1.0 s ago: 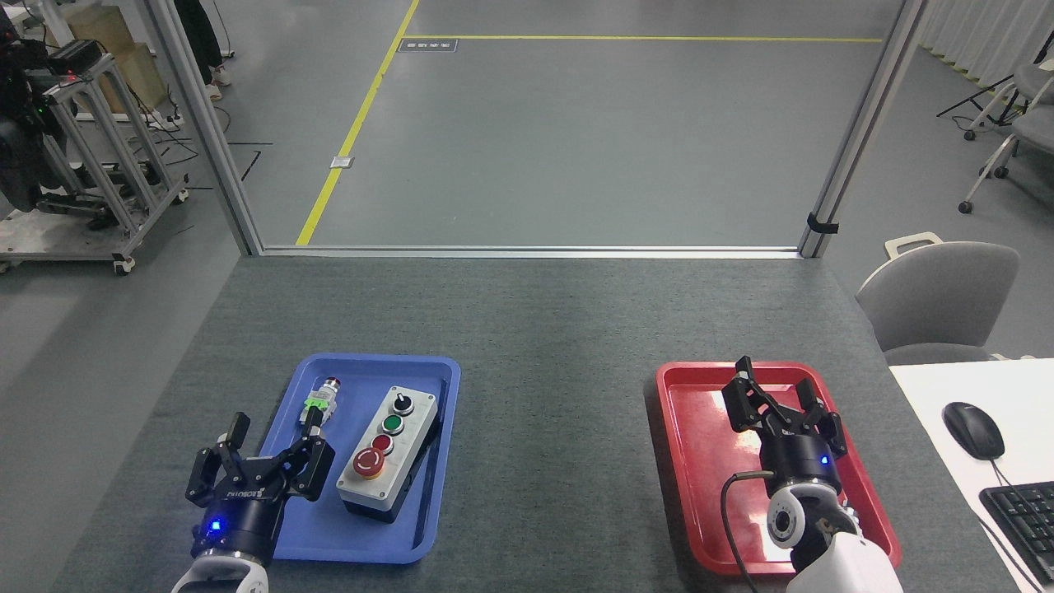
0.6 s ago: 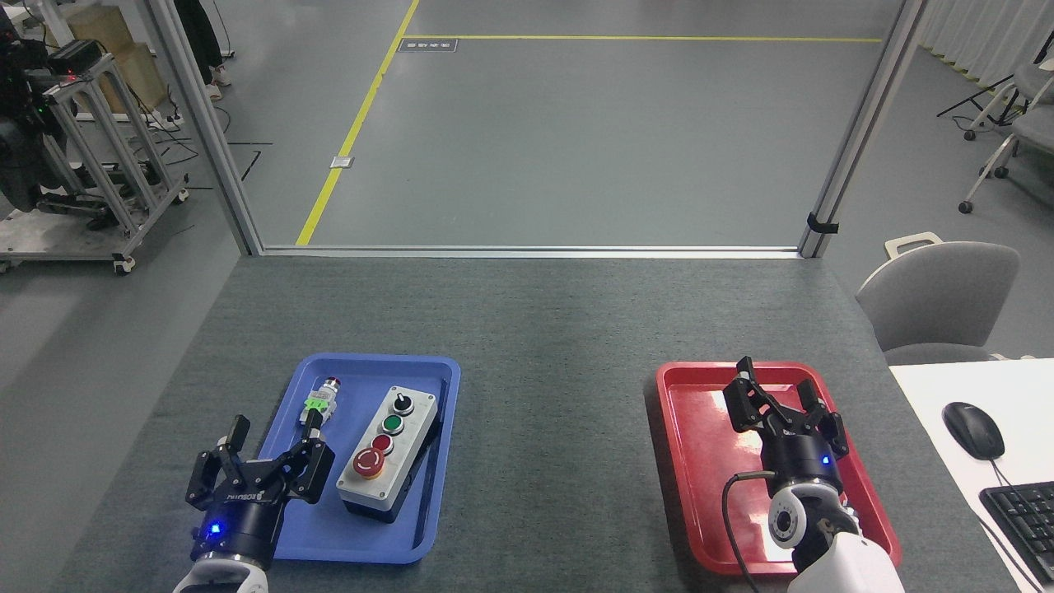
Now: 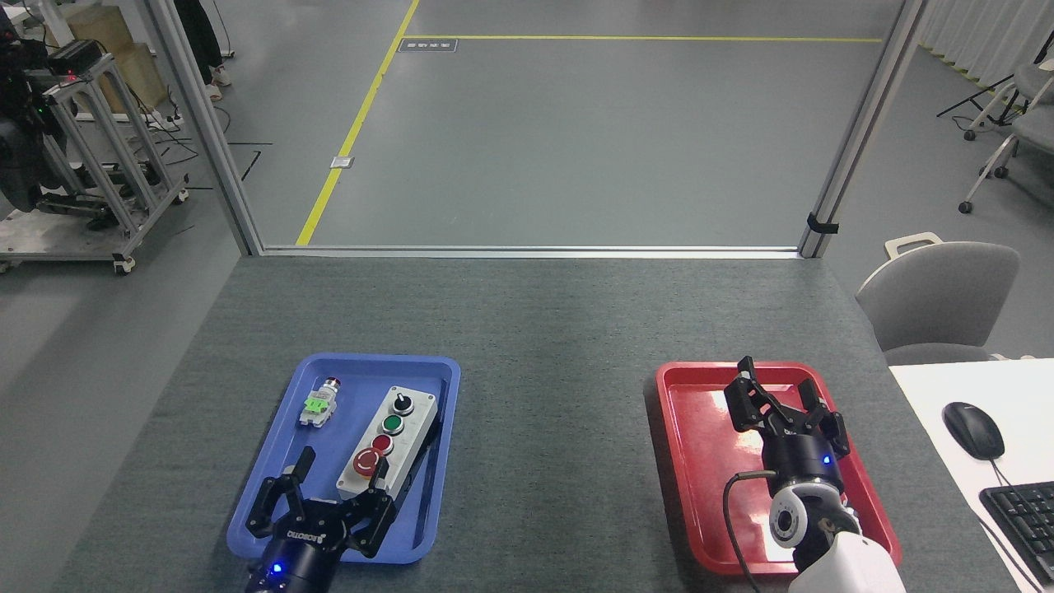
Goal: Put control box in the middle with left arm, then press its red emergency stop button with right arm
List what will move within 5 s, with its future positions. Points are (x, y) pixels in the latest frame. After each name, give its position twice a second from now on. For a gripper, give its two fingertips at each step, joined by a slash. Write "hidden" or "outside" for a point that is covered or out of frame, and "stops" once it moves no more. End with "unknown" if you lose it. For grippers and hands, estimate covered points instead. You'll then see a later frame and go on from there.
grey control box with buttons: (389, 451) (389, 451) (389, 451) (389, 451) (393, 445) (391, 435) (429, 428) (507, 420) (560, 445) (577, 461) (574, 461)
robot's left gripper: (310, 448)/(377, 455) (342, 470)/(406, 479) (335, 465)/(397, 472) (336, 458)/(398, 464) (353, 452)/(413, 457) (371, 435)/(389, 436) (385, 414)/(385, 414) (483, 416)/(483, 416) (557, 446)/(557, 446) (541, 463)/(599, 489) (443, 485)/(506, 513)

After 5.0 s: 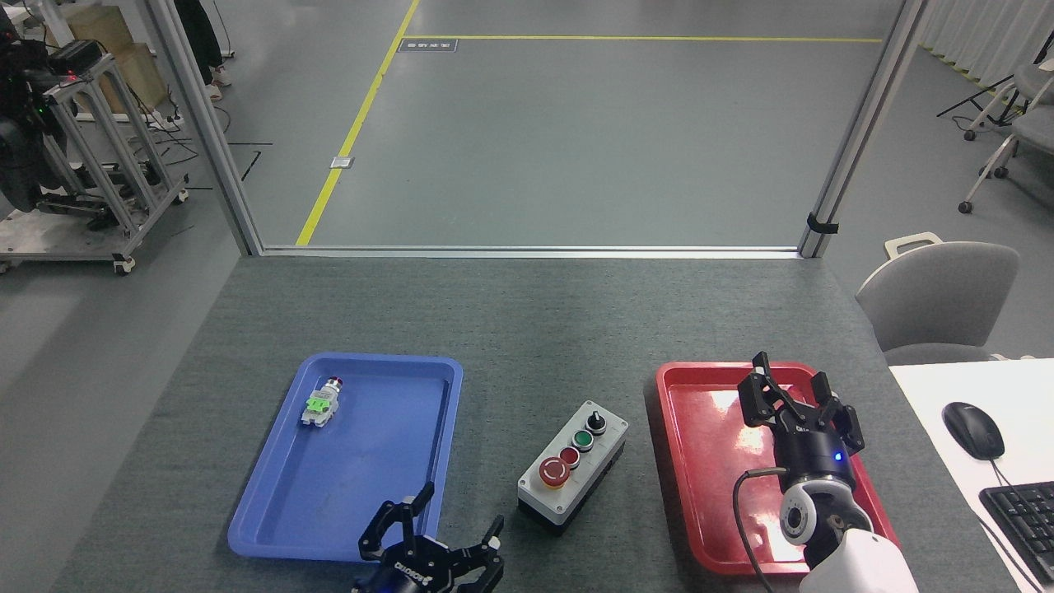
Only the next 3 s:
robot's left gripper: (433, 484)/(496, 512) (310, 415)/(375, 418) (266, 395)/(333, 391) (262, 404)/(328, 401) (283, 417)/(347, 417) stops
robot's right gripper: (808, 367)/(764, 353) (727, 342)/(727, 342) (621, 391)/(621, 391) (562, 429)/(562, 429) (539, 446)/(539, 446) (541, 459)/(541, 459) (628, 383)/(572, 400)

